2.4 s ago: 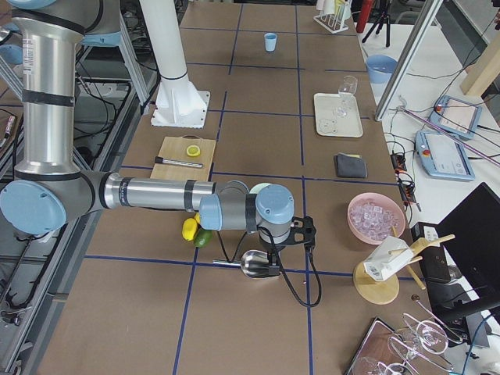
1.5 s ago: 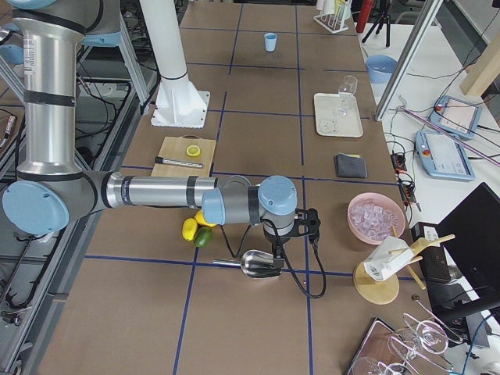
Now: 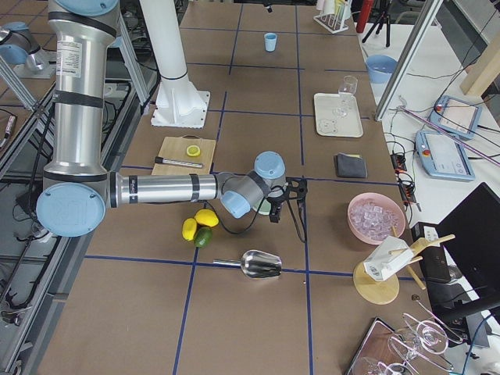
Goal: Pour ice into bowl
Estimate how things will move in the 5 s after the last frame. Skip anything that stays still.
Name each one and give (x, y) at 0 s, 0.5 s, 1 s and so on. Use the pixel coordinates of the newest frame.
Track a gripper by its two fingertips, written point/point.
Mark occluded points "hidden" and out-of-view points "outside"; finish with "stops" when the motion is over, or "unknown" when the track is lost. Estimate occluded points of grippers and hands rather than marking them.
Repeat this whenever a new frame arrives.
pale green bowl: (264, 199) (264, 199) (264, 199) (268, 181) (274, 157) (277, 133) (276, 110) (273, 94) (269, 91) (265, 90) (264, 90)
robot's left gripper: (272, 5)/(270, 12) (267, 8)/(266, 14) (264, 14)/(265, 20) (262, 19)/(263, 25) (256, 30)/(256, 36) (257, 32)/(257, 40) (261, 37)/(262, 45) (263, 38)/(263, 45) (265, 40)/(265, 48) (268, 37)/(270, 45) (271, 38)/(272, 45)
robot's right gripper: (281, 196)/(277, 218) (269, 200)/(266, 221) (264, 205)/(262, 219) (263, 207)/(263, 208) (267, 180)/(267, 181) (271, 139)/(270, 140) (269, 111)/(269, 112) (267, 102)/(266, 103) (261, 98)/(261, 98) (258, 98)/(258, 99) (256, 99)/(256, 99)

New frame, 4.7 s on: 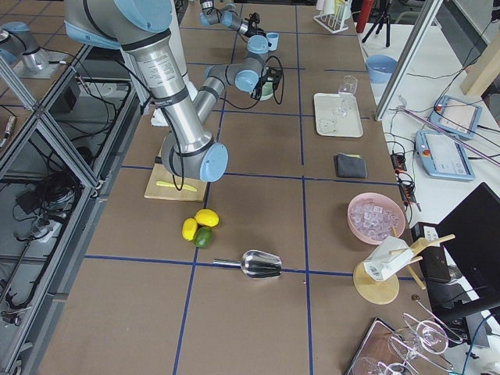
light blue cup: (272, 41) (274, 41) (276, 40) (280, 35) (284, 30) (286, 28) (283, 36) (280, 44) hidden hidden hidden
robot's left gripper: (269, 38)/(271, 45) (273, 38)/(274, 46) (278, 38)/(279, 45) (287, 28)/(286, 36) (291, 23)/(290, 30) (292, 23)/(290, 30) (290, 31)/(288, 39) (284, 42)/(282, 50) (280, 50)/(278, 60) (281, 48)/(278, 61) (280, 46)/(278, 58)
robot's right gripper: (257, 98)/(257, 99) (256, 99)/(256, 100) (256, 97)/(256, 98) (258, 93)/(258, 94) (265, 90)/(264, 91) (265, 89)/(264, 91) (272, 82)/(267, 95) (274, 92)/(270, 108) (276, 98)/(272, 114) stops

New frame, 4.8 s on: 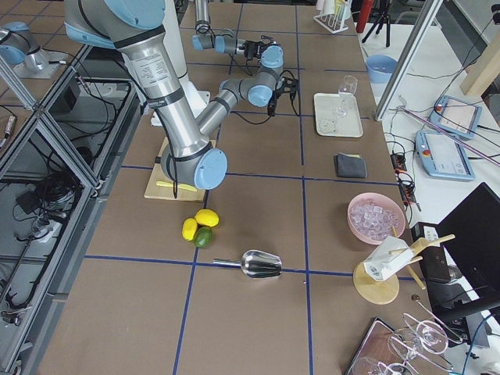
light blue cup: hidden hidden (275, 46) (275, 45) (275, 43) (274, 42) (270, 45) (264, 49) (268, 42) (272, 35) (276, 29)
robot's left gripper: (280, 46)/(278, 59) (280, 45)/(278, 57) (279, 45)/(278, 55) (279, 45)/(277, 53) (278, 44)/(277, 53) (279, 40)/(277, 50) (277, 42)/(273, 53) (274, 44)/(267, 56) (272, 39)/(266, 51) (276, 30)/(272, 39) (281, 28)/(277, 36)
robot's right gripper: (276, 99)/(272, 115) (276, 99)/(272, 115) (276, 99)/(272, 115) (276, 98)/(272, 114) (276, 98)/(272, 114) (276, 98)/(272, 114) (276, 98)/(272, 114) (276, 97)/(272, 113) (273, 97)/(269, 113) (269, 91)/(265, 106) (272, 85)/(268, 99)

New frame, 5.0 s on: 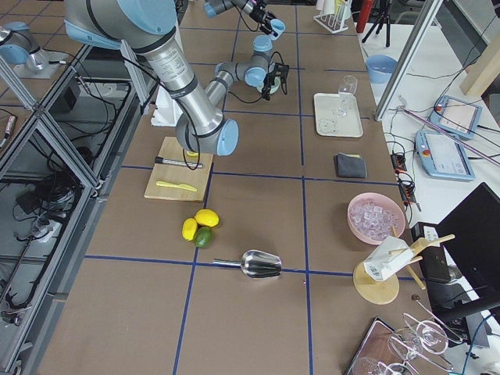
pale green bowl: (270, 84) (270, 85) (269, 85) (270, 85) (273, 85) (276, 86) (279, 87) (280, 91) (281, 95) (279, 100) (276, 106)
light blue cup: (276, 29) (277, 29) (277, 29) (278, 30) (277, 33) (275, 35) (274, 38) (273, 40) stops
robot's left gripper: (280, 28)/(277, 36) (282, 29)/(279, 35) (283, 27)/(280, 34) (281, 30)/(279, 35) (282, 28)/(281, 32) (279, 31)/(279, 35) (277, 36)/(277, 41) (277, 38)/(277, 43) (276, 36)/(276, 43) (275, 32)/(275, 39) (275, 27)/(274, 34)
robot's right gripper: (272, 85)/(268, 99) (270, 82)/(266, 96) (266, 86)/(262, 98) (264, 89)/(263, 93) (268, 84)/(267, 85) (273, 87)/(273, 88) (275, 95)/(275, 96) (277, 99)/(277, 100) (277, 104)/(277, 104) (276, 105)/(276, 106) (271, 115)/(271, 116)

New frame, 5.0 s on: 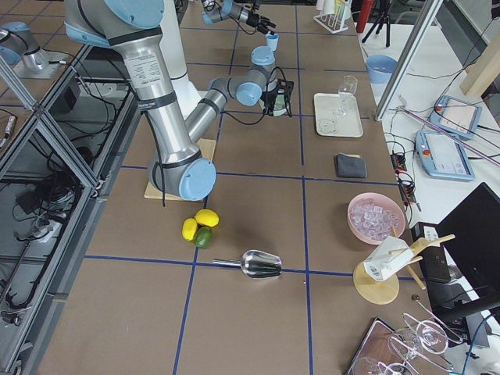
pale green bowl: (277, 105) (270, 133) (263, 160) (261, 181) (265, 194) (268, 204) hidden hidden (268, 204) stops
robot's left gripper: (275, 27)/(274, 34) (282, 20)/(279, 29) (292, 11)/(287, 21) (296, 2)/(290, 13) outside/(289, 9) outside/(292, 1) outside outside outside stops
robot's right gripper: (271, 115)/(271, 115) (263, 140)/(263, 141) (257, 172)/(257, 173) (261, 198)/(261, 199) (265, 211)/(265, 212) (271, 212)/(272, 228) (271, 226)/(276, 250) (261, 238)/(264, 267) (259, 244)/(261, 274) stops

